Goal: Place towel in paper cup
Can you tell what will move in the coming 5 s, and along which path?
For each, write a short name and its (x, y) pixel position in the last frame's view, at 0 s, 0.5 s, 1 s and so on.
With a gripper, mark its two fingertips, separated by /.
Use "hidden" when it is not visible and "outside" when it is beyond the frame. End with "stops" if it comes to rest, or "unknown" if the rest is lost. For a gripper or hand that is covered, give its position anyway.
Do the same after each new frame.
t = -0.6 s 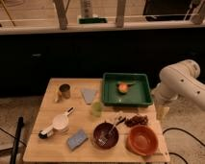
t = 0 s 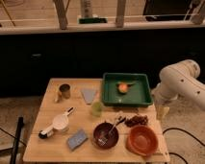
robot's right gripper: (159, 119)/(154, 96) (159, 119)/(154, 96) (159, 119)/(154, 96) (149, 116)/(142, 94) (142, 114)/(135, 92) (136, 112)/(129, 90) (130, 110)/(123, 89) (126, 108)/(118, 88) (122, 106)/(114, 87) (118, 105)/(110, 86) (115, 103)/(107, 85)

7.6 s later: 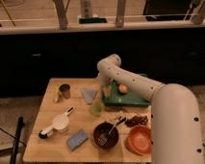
robot's right gripper: (106, 97)/(96, 82) (106, 95)/(95, 81) (103, 94)/(92, 79) (97, 94)/(84, 81) (94, 96)/(80, 84) (92, 99)/(80, 87) (93, 100)/(81, 88) (94, 100)/(83, 89) (93, 101)/(84, 91) (90, 98)/(87, 95) (89, 96)/(88, 95)

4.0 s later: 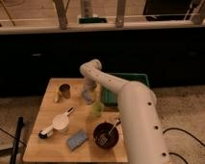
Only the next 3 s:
gray folded towel: (88, 96) (88, 97) (88, 96) (87, 95) (87, 94) (86, 93) (86, 93)
robot's right gripper: (93, 101)/(84, 91) (90, 98)/(87, 95) (89, 96)/(88, 95) (86, 93)/(86, 92) (89, 91)/(88, 91) (88, 91)/(87, 91) (87, 91)/(86, 91)

